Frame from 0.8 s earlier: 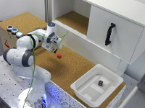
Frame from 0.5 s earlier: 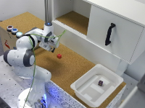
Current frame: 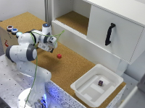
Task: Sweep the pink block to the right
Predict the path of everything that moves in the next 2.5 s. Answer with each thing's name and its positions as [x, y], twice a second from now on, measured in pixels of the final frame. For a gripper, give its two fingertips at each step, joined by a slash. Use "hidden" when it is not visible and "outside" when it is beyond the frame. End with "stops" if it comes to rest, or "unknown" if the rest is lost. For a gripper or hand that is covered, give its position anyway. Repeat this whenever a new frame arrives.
small red block: [59, 56] [59, 56] [59, 56] [61, 57] [64, 58] [67, 60]
gripper: [52, 48]/[46, 46] [52, 49]/[50, 48] [54, 51]/[54, 51] [59, 52]/[59, 52] [62, 53]/[62, 53] [66, 55]/[66, 55]

